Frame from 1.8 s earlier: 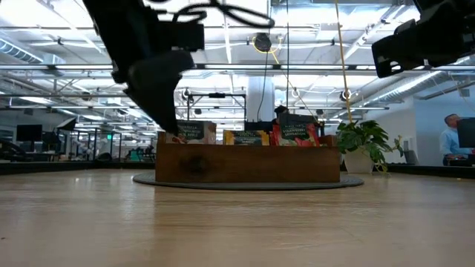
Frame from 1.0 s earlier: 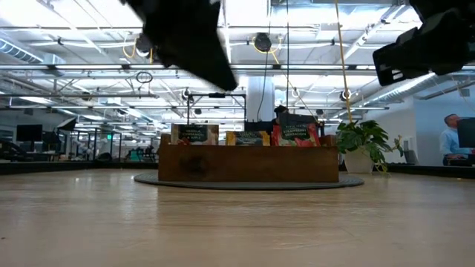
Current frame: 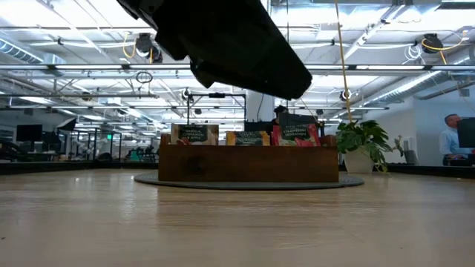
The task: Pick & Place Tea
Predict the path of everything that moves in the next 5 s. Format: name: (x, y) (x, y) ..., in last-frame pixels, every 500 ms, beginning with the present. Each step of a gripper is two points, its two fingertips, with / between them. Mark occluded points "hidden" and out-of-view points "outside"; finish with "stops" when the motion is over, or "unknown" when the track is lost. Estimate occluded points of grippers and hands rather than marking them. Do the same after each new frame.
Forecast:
red strawberry tea packet: hidden hidden (474, 199) (430, 197) (417, 199) (417, 199) (417, 199) (417, 199) (426, 196) (443, 197) (445, 206)
left gripper: (298, 97)/(310, 79) (297, 101)/(309, 82) (304, 101)/(317, 82) (316, 118)/(331, 100) (345, 116)/(359, 101) (382, 143)/(394, 131) (395, 164)/(406, 154) (377, 177)/(386, 169) (375, 192)/(383, 184) (383, 201)/(390, 194) (376, 193)/(385, 185)
right gripper: outside outside outside (445, 194)/(462, 196) (417, 140)/(430, 138) (446, 163)/(458, 162) (456, 179)/(468, 179) (439, 187)/(452, 188) (433, 187)/(448, 188) (439, 186)/(454, 187) (444, 197)/(457, 199)

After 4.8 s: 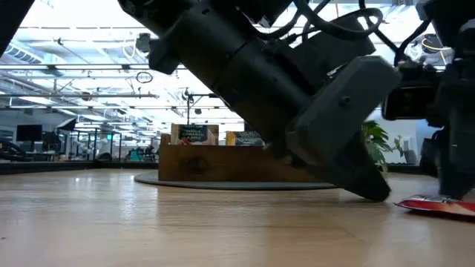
red strawberry tea packet: (445, 206) (445, 206) (445, 205) (439, 203) (429, 198) (430, 198) (418, 200) (410, 200) (410, 200) (422, 198) (439, 197)
left gripper: (381, 200)/(389, 193) (370, 181)/(378, 173) (358, 162)/(367, 154) (372, 166)/(382, 157) (396, 174)/(408, 164) (382, 180)/(392, 171) (402, 200)/(413, 189) (424, 193)/(436, 182) (442, 170)/(457, 157) (385, 197)/(395, 190) (393, 200)/(404, 194)
right gripper: (444, 197)/(457, 199) outside outside outside (453, 198)/(470, 202) (448, 197)/(466, 202) (423, 195)/(437, 197) (407, 173)/(418, 175) (408, 141)/(419, 144) (468, 161)/(474, 163) (471, 182)/(474, 183)

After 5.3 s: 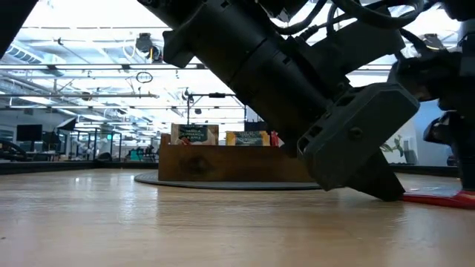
red strawberry tea packet: (439, 197) (438, 196) (438, 191) (448, 175) (454, 192) (454, 195) (454, 195) (457, 197) (462, 197) stops
left gripper: (393, 200)/(404, 194) (397, 200)/(406, 194) (384, 202)/(394, 195) (313, 205)/(322, 198) (381, 156)/(390, 148) (468, 124)/(474, 113) (474, 168)/(474, 156) (465, 200)/(474, 191) (474, 195)/(474, 184) (474, 150)/(474, 139) (474, 199)/(474, 188)
right gripper: (466, 191)/(474, 193) (459, 188)/(474, 190) (463, 175)/(470, 176) (437, 117)/(447, 120) (446, 125)/(455, 127) (455, 171)/(468, 172) (453, 189)/(468, 191) (458, 191)/(473, 192) (468, 191)/(474, 192) (472, 191)/(474, 193) (474, 191)/(474, 193)

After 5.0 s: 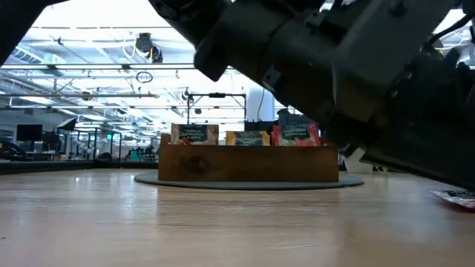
red strawberry tea packet: (465, 200) hidden (468, 159) (423, 120) (327, 93) (301, 115) (297, 118) (293, 122) (290, 125) (287, 129) (284, 132)
beige vanilla tea packet: (194, 144) (194, 144) (194, 144) (194, 144) (194, 144) (183, 144) (182, 144) (181, 144) (180, 144) (180, 144) hidden
wooden tea box: (249, 161) (249, 161) (249, 161) (249, 161) (249, 161) (235, 161) stops
left gripper: (474, 199)/(474, 188) (474, 205)/(474, 196) (474, 205)/(474, 196) (396, 186)/(411, 177) (312, 199)/(329, 189) (292, 203)/(309, 195) (292, 204)/(308, 195) (292, 204)/(308, 196) (291, 205)/(307, 197) (286, 207)/(303, 199) (268, 214)/(284, 206)
right gripper: (474, 191)/(474, 193) (474, 188)/(474, 191) (474, 171)/(474, 174) (430, 119)/(436, 122) (329, 96)/(333, 102) (301, 121)/(304, 125) (293, 123)/(297, 127) (286, 124)/(289, 129) (285, 129)/(289, 134) (286, 132)/(290, 137) (282, 122)/(286, 127)

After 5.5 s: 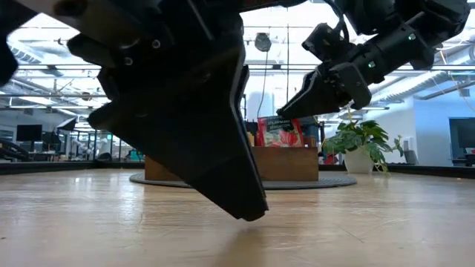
red strawberry tea packet: (281, 135) (281, 136) (282, 134) (284, 141) (284, 143) (285, 142) stops
left gripper: (249, 220)/(266, 213) (252, 219)/(268, 211) (252, 218)/(269, 211) (256, 216)/(272, 209) (253, 216)/(269, 209) (240, 153)/(254, 145) outside outside outside (111, 40)/(113, 34) (108, 56)/(110, 50)
right gripper: (278, 111)/(283, 116) (278, 112)/(282, 119) (282, 116)/(286, 122) (286, 127)/(290, 132) (286, 129)/(290, 133) (283, 121)/(287, 125) (306, 88)/(309, 92) (346, 40)/(349, 45) (351, 46)/(354, 51) (357, 52)/(359, 58) (362, 46)/(364, 50)

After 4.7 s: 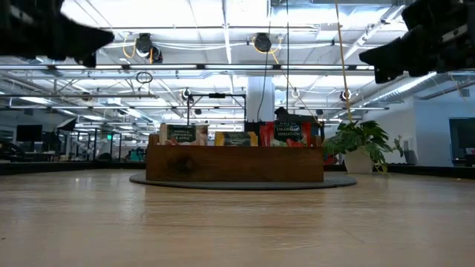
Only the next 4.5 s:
left gripper: (111, 40)/(113, 34) (108, 65)/(110, 60) (111, 80)/(112, 75) (114, 83)/(116, 79) stops

